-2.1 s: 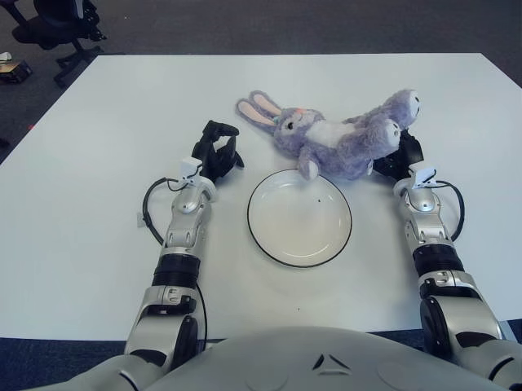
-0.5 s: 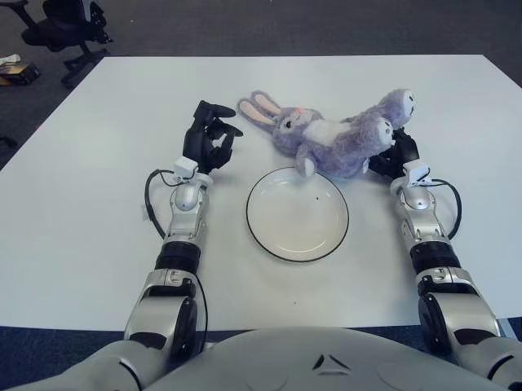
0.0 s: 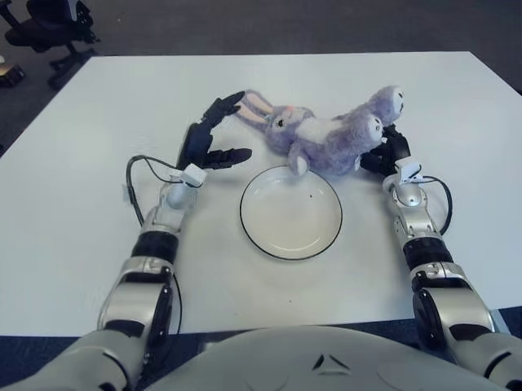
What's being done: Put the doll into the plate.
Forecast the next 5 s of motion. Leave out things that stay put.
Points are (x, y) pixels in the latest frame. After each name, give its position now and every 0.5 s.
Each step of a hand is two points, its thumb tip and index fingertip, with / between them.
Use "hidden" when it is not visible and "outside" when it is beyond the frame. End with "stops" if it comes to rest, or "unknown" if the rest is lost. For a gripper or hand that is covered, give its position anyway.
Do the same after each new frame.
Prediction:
left robot hand: (250, 153)/(244, 94) (257, 162)/(254, 94) (262, 159)/(267, 90) (264, 150)/(274, 81) (267, 147)/(282, 84) (272, 148)/(291, 90) (272, 148)/(295, 95) (277, 152)/(300, 100) (284, 154)/(308, 101) (289, 154)/(312, 101) (292, 155)/(317, 102)

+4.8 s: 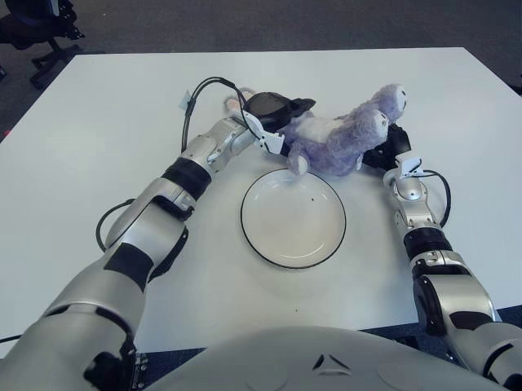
purple plush rabbit doll: (328, 135) (328, 135) (326, 134) (325, 133) (323, 132) (322, 131) (319, 132) (317, 133) (313, 134) (301, 133) (292, 130)
left robot hand: (291, 155)/(315, 102) (294, 155)/(320, 103) (296, 153)/(320, 104) (296, 152)/(320, 105) (294, 151)/(319, 108) (293, 151)/(316, 113) (292, 151)/(314, 116) (289, 152)/(311, 116) (286, 152)/(308, 115) (274, 151)/(296, 114) (265, 149)/(287, 112)

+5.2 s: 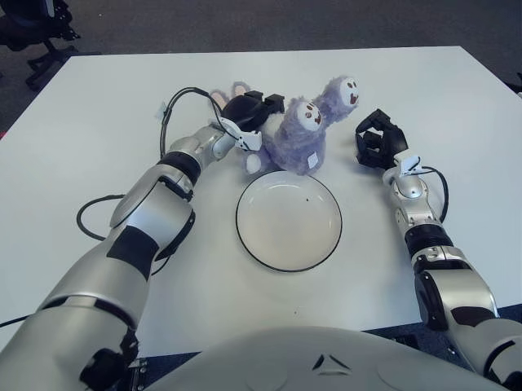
purple plush rabbit doll: (289, 129) (284, 121) (286, 112) (287, 102) (289, 106) (287, 126) (281, 148) (274, 165) (273, 177) (272, 188) (276, 198)
left robot hand: (263, 147)/(284, 111) (257, 143)/(277, 104) (260, 137)/(278, 97) (262, 133)/(279, 92) (264, 137)/(288, 89) (262, 147)/(297, 94) (257, 159)/(300, 105) (251, 170)/(301, 118) (253, 178)/(304, 134) (254, 187)/(308, 151) (255, 192)/(309, 164)

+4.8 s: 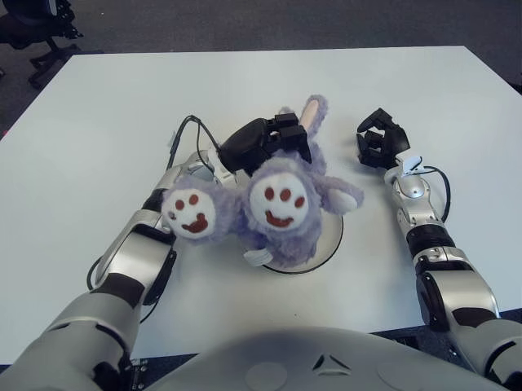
purple plush rabbit doll: (272, 195) (282, 202) (287, 209) (292, 210) (299, 213) (299, 215) (301, 207) (304, 198) (307, 188) (309, 195) (312, 201)
white plate with dark rim: (290, 221) (290, 221) (289, 221) (288, 221) (288, 221) (288, 221) (287, 218) (286, 215) (285, 212) stops
left robot hand: (254, 192)/(310, 160) (255, 193)/(309, 169) (254, 194)/(308, 176) (253, 195)/(310, 179) (252, 197)/(319, 181) (249, 201)/(328, 176) (251, 195)/(329, 164) (256, 188)/(328, 150) (260, 180)/(328, 136) (259, 160)/(306, 100) (257, 141)/(284, 63)

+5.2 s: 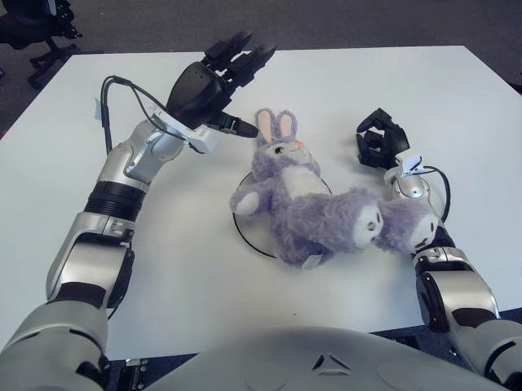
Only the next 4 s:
left robot hand: (257, 133)/(275, 49) (258, 136)/(277, 53) (255, 130)/(269, 50) (239, 113)/(235, 49) (207, 117)/(208, 87) (193, 119)/(197, 103) (194, 118)/(198, 106) (194, 118)/(200, 109) (195, 119)/(202, 112)
right robot hand: (358, 135)/(358, 130) (358, 135)/(358, 130) (358, 135)/(358, 130) (358, 135)/(358, 130) (358, 135)/(359, 131) (364, 133)/(365, 129) (374, 131)/(374, 126) (385, 128)/(384, 122) (396, 124)/(394, 118)

